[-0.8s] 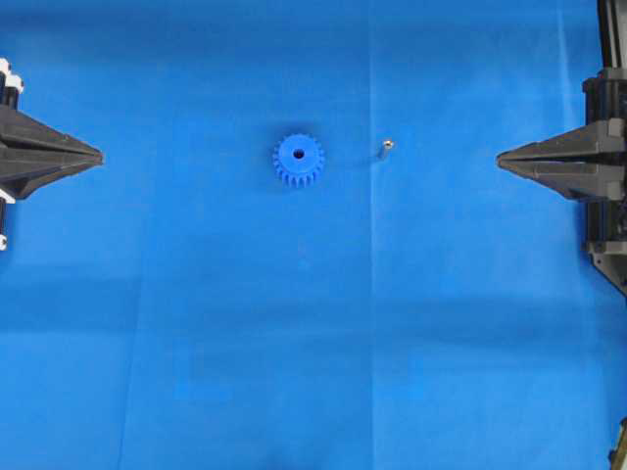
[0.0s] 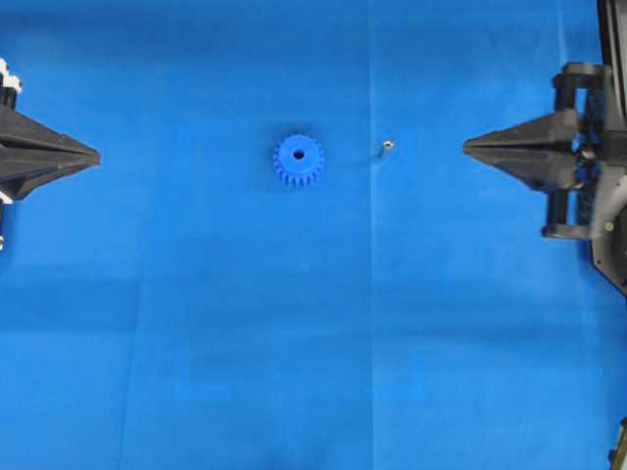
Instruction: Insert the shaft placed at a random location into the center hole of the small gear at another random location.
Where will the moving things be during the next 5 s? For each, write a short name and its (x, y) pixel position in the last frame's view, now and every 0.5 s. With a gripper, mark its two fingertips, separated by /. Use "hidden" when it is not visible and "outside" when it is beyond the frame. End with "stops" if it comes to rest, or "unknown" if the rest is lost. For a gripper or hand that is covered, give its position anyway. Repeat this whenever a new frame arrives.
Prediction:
small metal shaft: (386, 149) (386, 149) (386, 149) (386, 148) (386, 147) (383, 143) (378, 139) (365, 136) (316, 142) (298, 146) (298, 149)
robot's right gripper: (473, 150)/(474, 139) (406, 165)/(419, 113) (385, 161)/(404, 117) (375, 157)/(395, 119) (384, 140)/(387, 135) (384, 135)/(387, 131) (386, 132)/(388, 127) (355, 133)/(357, 128) (294, 136)/(296, 130) (291, 138)/(293, 132) (291, 142)/(293, 137)

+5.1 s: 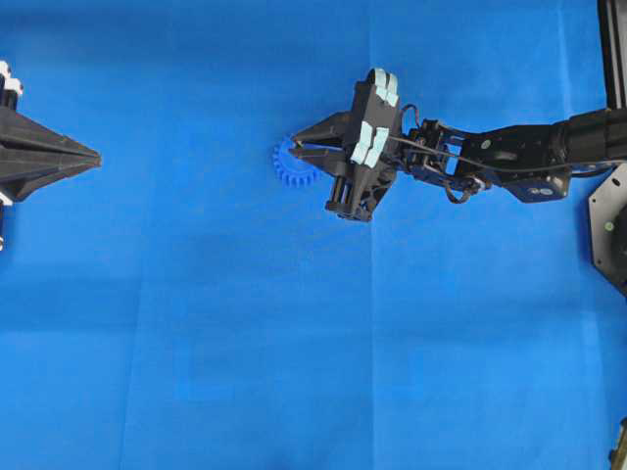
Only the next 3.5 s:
robot's right gripper: (291, 142)/(293, 137) (293, 148)/(295, 143) (292, 154)/(298, 139) (284, 167)/(303, 119) (285, 156)/(304, 105) (326, 162)/(343, 109) (387, 168)/(401, 113) (402, 166)/(416, 111)

